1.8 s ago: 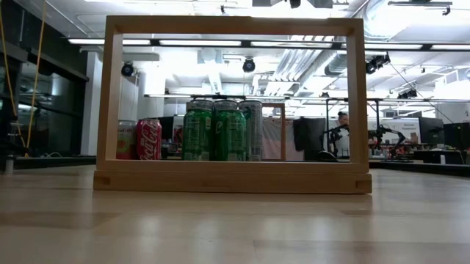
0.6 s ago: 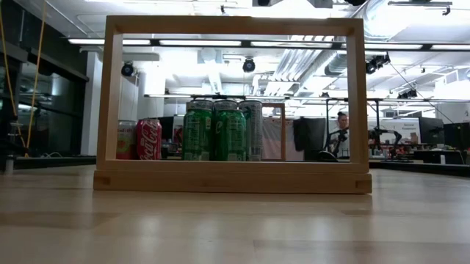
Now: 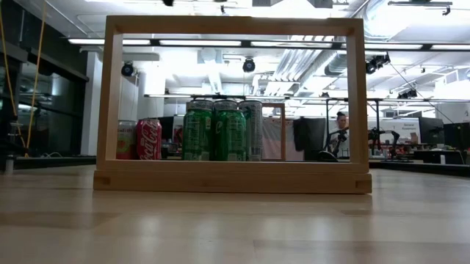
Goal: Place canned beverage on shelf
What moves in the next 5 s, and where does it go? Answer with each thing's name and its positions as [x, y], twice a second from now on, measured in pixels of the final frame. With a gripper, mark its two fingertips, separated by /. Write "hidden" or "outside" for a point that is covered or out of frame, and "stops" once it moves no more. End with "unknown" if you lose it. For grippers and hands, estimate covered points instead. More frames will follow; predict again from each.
green Sprite can: hidden [226, 10] [236, 5] [249, 1] [252, 1] [256, 4] [301, 9] [305, 57] [289, 97] [270, 123] [262, 141]
robot's left gripper: outside [218, 14]/outside outside outside outside outside [221, 1]/outside [175, 13]/outside [171, 8]/outside stops
robot's right gripper: outside outside outside outside outside outside outside [291, 26]/[293, 54] [264, 77]/[272, 86] [251, 99]/[262, 107] [243, 108]/[255, 115]

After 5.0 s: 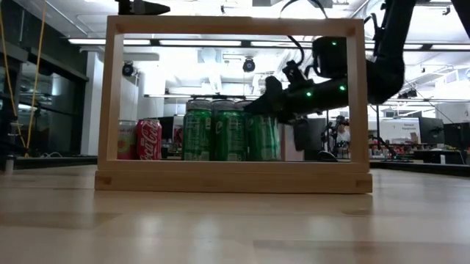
green Sprite can: [263, 141] [256, 140] stops
wooden shelf: [234, 106] [241, 107] [242, 107] [242, 107] [242, 107] [242, 107] [242, 107] [242, 107] [237, 107] [228, 106] [223, 106]
robot's left gripper: [171, 5]/outside [171, 6]/outside [171, 6]/outside [172, 6]/outside [169, 19]/outside [168, 20]/outside stops
robot's right gripper: [245, 109]/[257, 116] [235, 110]/[249, 117] [234, 102]/[248, 112] [242, 62]/[252, 77] [294, 106]/[295, 107] [276, 136]/[276, 136] [265, 131]/[265, 131] [300, 80]/[300, 80] [330, 66]/[330, 66] [348, 47]/[348, 47] [342, 22]/[342, 22]

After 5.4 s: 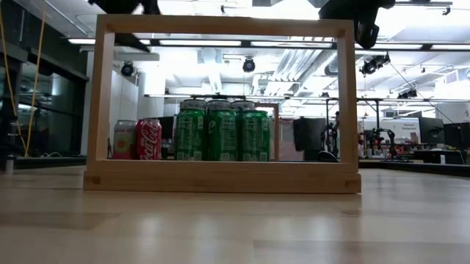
red Coca-Cola can: [148, 142] [148, 142] [148, 142] [148, 142] [153, 133] [151, 60] [153, 54] [170, 91] [190, 126] [196, 135] [203, 137]
robot's left gripper: [151, 49]/[171, 33] [152, 103]/[170, 101] [149, 118]/[159, 121] [142, 130]/[153, 134] [147, 120]/[155, 122] [142, 48]/[147, 40] [161, 41]/[139, 37] [198, 81]/[170, 85] [207, 111]/[179, 114] [205, 118]/[179, 121] [208, 116]/[176, 122]
robot's right gripper: [318, 19]/[318, 19] [312, 29]/[312, 29] [307, 46]/[307, 46] [306, 49]/[306, 49] [306, 49]/[306, 49] outside [274, 7]/[274, 7] [278, 17]/[278, 17] [280, 23]/[280, 23] stops

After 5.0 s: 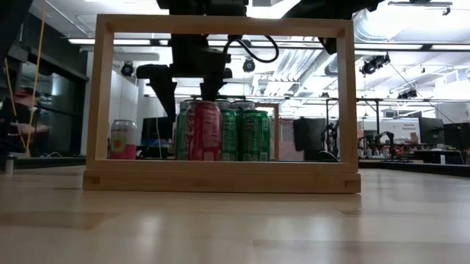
red Coca-Cola can: [203, 137] [203, 137] [203, 137] [203, 137] [203, 137] [202, 137] [200, 137] [196, 137] [192, 137] stops
wooden shelf: [223, 106] [223, 106] [223, 106] [223, 106] [223, 106] [223, 106] [224, 106] [228, 106] [232, 106] stops
robot's left gripper: [208, 116]/[176, 122] [207, 99]/[178, 105] [196, 51]/[193, 36] [159, 67]/[165, 51] [143, 101]/[143, 101] [142, 138]/[142, 138] [141, 161]/[141, 161] [150, 174]/[150, 174] [153, 174]/[153, 174] [134, 161]/[134, 161] outside
robot's right gripper: [280, 23]/[280, 23] [280, 23]/[280, 23] [265, 19]/[265, 19] [235, 97]/[235, 97] [225, 127]/[225, 127] [225, 151]/[225, 151] [222, 148]/[222, 148] [216, 144]/[216, 144] [211, 141]/[211, 141] [228, 136]/[228, 136] [279, 44]/[279, 44]

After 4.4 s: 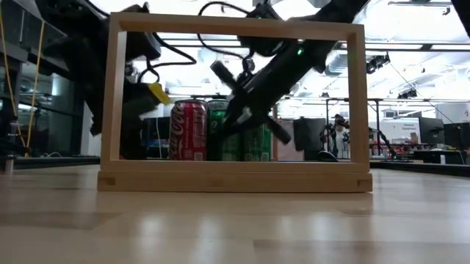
robot's left gripper: [146, 169]/[146, 169] [149, 41]/[149, 41] outside outside outside outside outside outside outside outside outside
robot's right gripper: [216, 139]/[216, 139] [274, 70]/[274, 70] outside outside outside outside outside outside outside outside outside

